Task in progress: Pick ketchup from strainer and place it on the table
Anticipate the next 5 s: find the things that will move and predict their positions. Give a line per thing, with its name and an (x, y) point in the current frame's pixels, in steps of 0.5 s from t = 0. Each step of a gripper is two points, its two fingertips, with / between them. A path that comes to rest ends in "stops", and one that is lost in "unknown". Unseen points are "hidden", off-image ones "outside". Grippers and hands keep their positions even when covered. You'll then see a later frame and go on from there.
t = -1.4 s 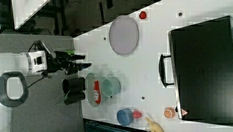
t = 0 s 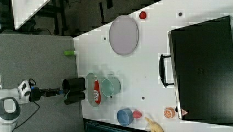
red ketchup bottle: (97, 92) (97, 92) (97, 92) (97, 92) (97, 92) (95, 93) (87, 89) (83, 80) (80, 70) (87, 67) (106, 68)
robot gripper: (67, 92)/(64, 90) (75, 96)/(73, 94) (84, 98)/(82, 95) (92, 95)/(90, 94) (99, 94)/(97, 93) (99, 96)/(97, 95) (91, 94)/(89, 92) (88, 86)/(85, 83) (84, 77)/(82, 74) (92, 73)/(89, 70) (109, 75)/(107, 72)

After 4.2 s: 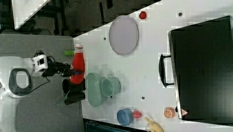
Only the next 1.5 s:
red ketchup bottle: (78, 66) (96, 67) (115, 69) (133, 70)
robot gripper: (83, 73)/(80, 69) (100, 74)/(97, 71) (118, 76)/(115, 73) (135, 78)/(133, 75)

